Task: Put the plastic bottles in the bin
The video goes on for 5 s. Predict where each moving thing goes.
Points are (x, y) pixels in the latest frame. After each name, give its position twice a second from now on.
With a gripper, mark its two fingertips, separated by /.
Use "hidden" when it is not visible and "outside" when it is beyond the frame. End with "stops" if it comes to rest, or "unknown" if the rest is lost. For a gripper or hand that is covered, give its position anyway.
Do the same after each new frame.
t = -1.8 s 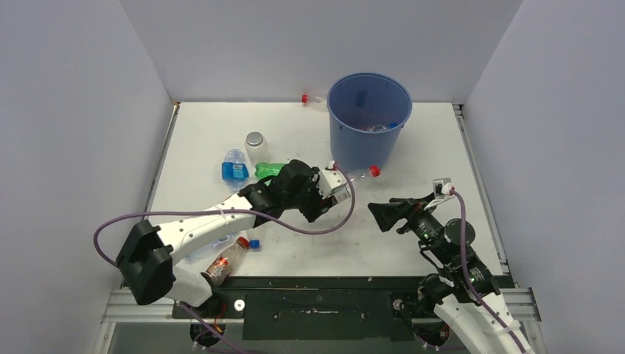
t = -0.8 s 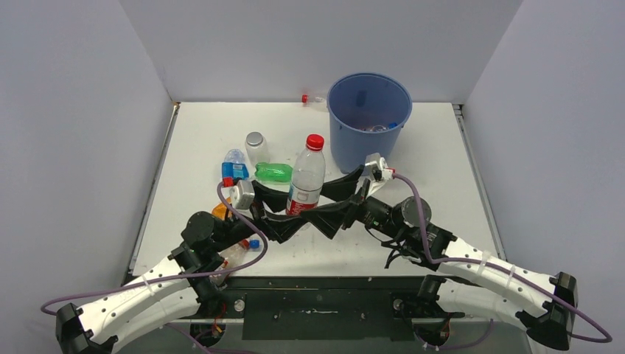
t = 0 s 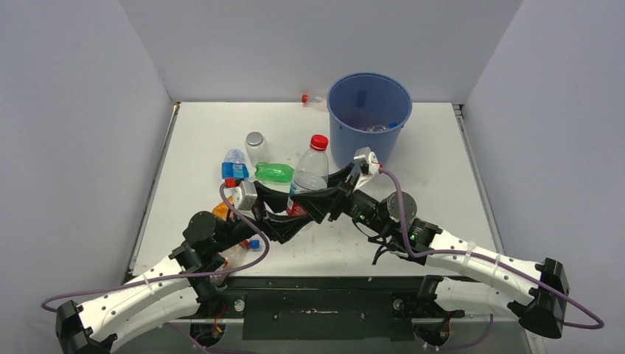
clear bottle with red label and red cap: (309, 177) (315, 187) (318, 191) (349, 148) (381, 105) (378, 119) (377, 127) (379, 126) (382, 125) stops
robot's left gripper: (305, 199)/(313, 215) (314, 207)/(320, 225) (313, 208)/(319, 226) (292, 189)/(311, 217) (220, 170)/(255, 177) (229, 172)/(264, 180) (232, 173)/(267, 182) (236, 174)/(271, 184) stops
robot's right gripper: (293, 193)/(301, 181) (291, 188)/(309, 166) (313, 154)/(325, 143) (333, 132)/(343, 126) (411, 43)/(426, 47) (416, 48)/(428, 52) (402, 79)/(413, 81) (388, 89)/(411, 93) (378, 84)/(408, 90) (382, 104)/(406, 104) (340, 202)/(355, 194)

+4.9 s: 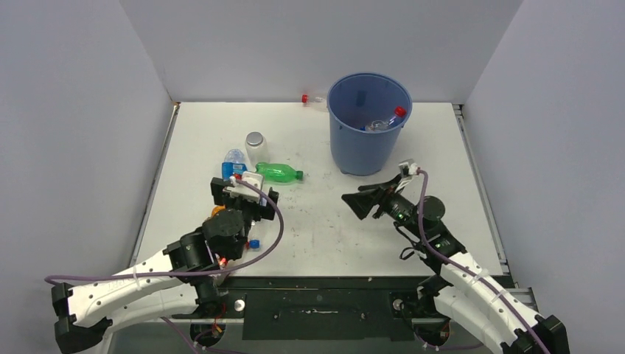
Pepsi bottle with blue cap: (253, 210) (253, 210) (253, 210) (255, 211) (259, 208) (263, 195) (268, 184) (271, 182) (291, 178) (301, 196) (304, 211)
robot's left gripper: (235, 178)/(270, 187) (234, 200)/(263, 200) (241, 206)/(265, 204) (249, 210)/(263, 209) (254, 206)/(265, 206) (268, 194)/(274, 193) (272, 189)/(274, 189) (269, 191)/(276, 191) (228, 158)/(258, 178) (283, 185)/(289, 223) (295, 187)/(292, 221)
robot's right gripper: (344, 195)/(359, 186) (328, 217)/(344, 208) (319, 229)/(335, 218) (317, 229)/(335, 220) (317, 228)/(335, 221) (297, 242)/(312, 228) (285, 228)/(304, 215) (285, 226)/(292, 221) (317, 215)/(325, 208) (334, 235)/(343, 228) (330, 239)/(337, 230)

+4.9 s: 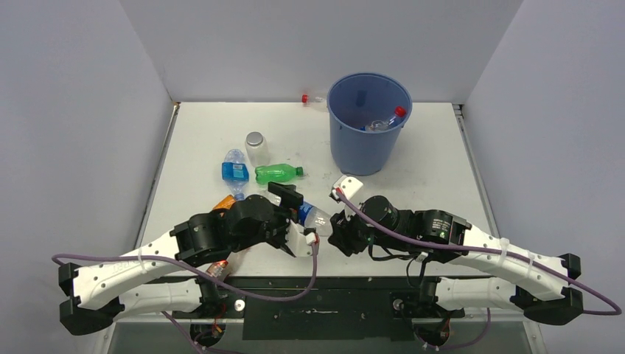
Pepsi bottle with blue cap: (304, 211) (304, 212) (305, 208) (308, 195) (309, 197) (310, 200) (310, 200) (341, 152) (383, 90) (362, 96) (362, 104)
robot's left gripper: (295, 187)/(292, 221) (293, 199)/(292, 215) (301, 201)/(306, 217) (313, 204)/(319, 217) (317, 210)/(322, 223) (316, 211)/(322, 225) (315, 212)/(321, 225) (299, 195)/(315, 225) (280, 181)/(304, 206) stops
robot's right gripper: (330, 239)/(337, 230) (327, 241)/(334, 232) (340, 221)/(359, 194) (330, 195)/(353, 176) (299, 187)/(325, 169) (309, 180)/(335, 163) (304, 178)/(316, 170) (332, 134)/(345, 129) (406, 52)/(418, 57) (369, 65)/(379, 68) (354, 82)/(371, 83)

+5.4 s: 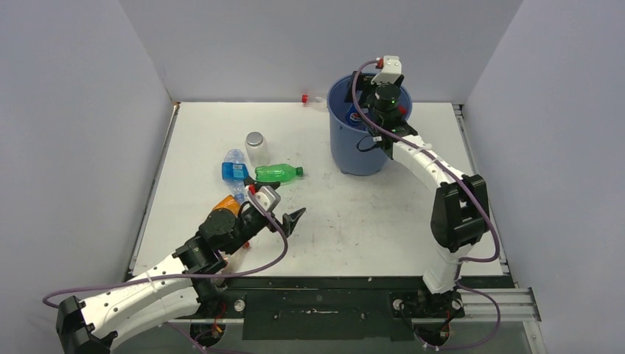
robot's left gripper: (280, 183)/(305, 207) (276, 181)/(302, 201) (252, 174)/(284, 186) (248, 176)/(277, 177) (247, 178)/(272, 167) (248, 175)/(271, 164) (258, 178)/(276, 169) (267, 184)/(289, 179) (265, 151)/(291, 161) (267, 164)/(291, 176) (269, 174)/(286, 180)
robot's right gripper: (349, 83)/(377, 84) (381, 54)/(409, 63) (336, 170)/(356, 167) (319, 208)/(340, 204) (312, 196)/(335, 195) (310, 198)/(331, 199) (317, 200)/(338, 200) (332, 204)/(353, 203) (345, 210)/(367, 209) (345, 213)/(367, 211) (343, 209)/(364, 207)

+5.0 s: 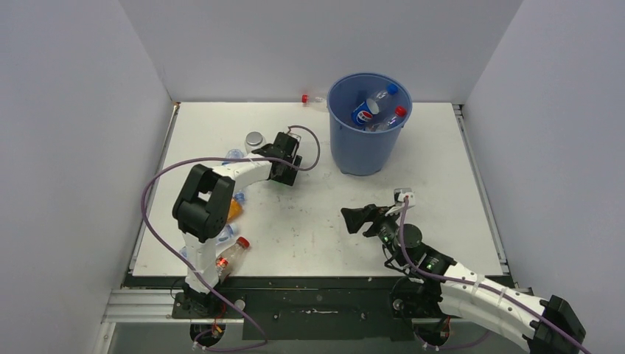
green plastic bottle: hidden hidden (279, 148) (286, 180) (285, 188) (285, 188) (284, 189) (286, 190) (324, 153) (373, 106) (387, 110)
robot's left gripper: (269, 174)/(286, 180) (275, 181)/(291, 186) (267, 148)/(284, 161) (292, 191)/(299, 213) (292, 194)/(300, 217) (290, 191)/(299, 213) (292, 193)/(301, 215) (294, 195)/(302, 217) (291, 186)/(305, 219) (275, 175)/(295, 205) (283, 179)/(303, 209)
robot's right gripper: (343, 209)/(364, 206) (346, 210)/(367, 208) (343, 192)/(365, 180) (312, 167)/(328, 151) (294, 166)/(310, 150) (278, 166)/(295, 147) (281, 163)/(299, 141) (273, 169)/(280, 162) (286, 168)/(295, 159) (401, 58)/(416, 60) (406, 73)/(417, 75)

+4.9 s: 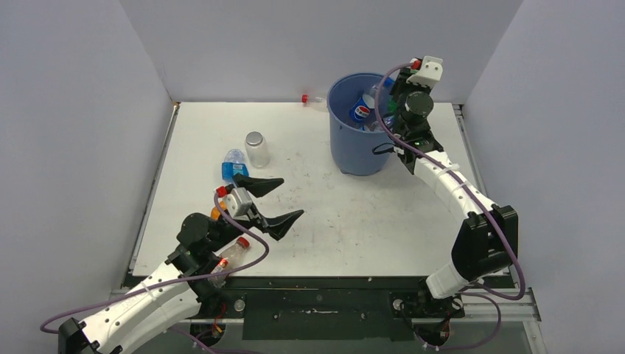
green plastic bottle: (389, 109) (379, 115) (373, 110) (362, 117) (360, 118) (357, 118) (353, 117) hidden hidden hidden hidden
robot's left gripper: (284, 179)/(303, 209) (283, 179)/(302, 209) (286, 181)/(305, 211) (289, 183)/(307, 213) (290, 184)/(308, 213) (290, 184)/(308, 214) (290, 184)/(308, 214) (290, 183)/(308, 212) (251, 162)/(283, 171) (237, 151)/(266, 148) (236, 134)/(263, 132)
robot's right gripper: (406, 72)/(418, 75) (387, 86)/(398, 88) (381, 73)/(392, 74) (352, 107)/(362, 106) (349, 104)/(358, 103) (348, 84)/(357, 83) (335, 111)/(360, 109) (348, 74)/(375, 76) (338, 182)/(358, 176) (327, 224)/(346, 215) (329, 224)/(349, 215)

